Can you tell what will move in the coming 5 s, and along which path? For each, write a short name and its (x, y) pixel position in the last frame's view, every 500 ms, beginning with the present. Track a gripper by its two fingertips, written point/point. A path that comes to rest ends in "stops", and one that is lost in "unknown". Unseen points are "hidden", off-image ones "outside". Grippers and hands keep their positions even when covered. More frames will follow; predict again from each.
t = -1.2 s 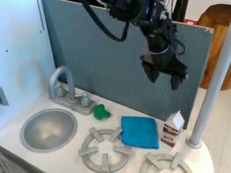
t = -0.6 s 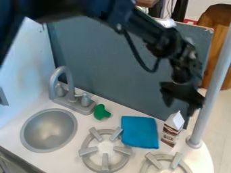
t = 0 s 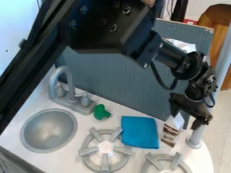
brown and white milk carton: (173, 129) (173, 129) (173, 129) (173, 129) (174, 130) (170, 128) (170, 128) (171, 129) (163, 120) (138, 117) (106, 124)
black robot gripper: (174, 117)/(193, 129) (157, 107)/(175, 119) (154, 103)/(172, 115) (158, 103)/(175, 114) (160, 107)/(177, 118) (160, 115)/(177, 128) (161, 119)/(177, 131) (161, 121)/(177, 132) (151, 112)/(169, 122) (125, 110)/(145, 118) (92, 119)/(113, 125)

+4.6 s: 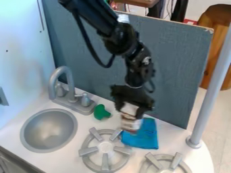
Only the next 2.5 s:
brown and white milk carton: (131, 117) (99, 126) (67, 135) (50, 140) (51, 145) (52, 148)
black robot gripper: (118, 111)/(138, 119) (86, 121)/(107, 127) (54, 132)/(76, 134) (36, 137)/(58, 140) (37, 142)/(60, 145) (38, 146)/(61, 149)

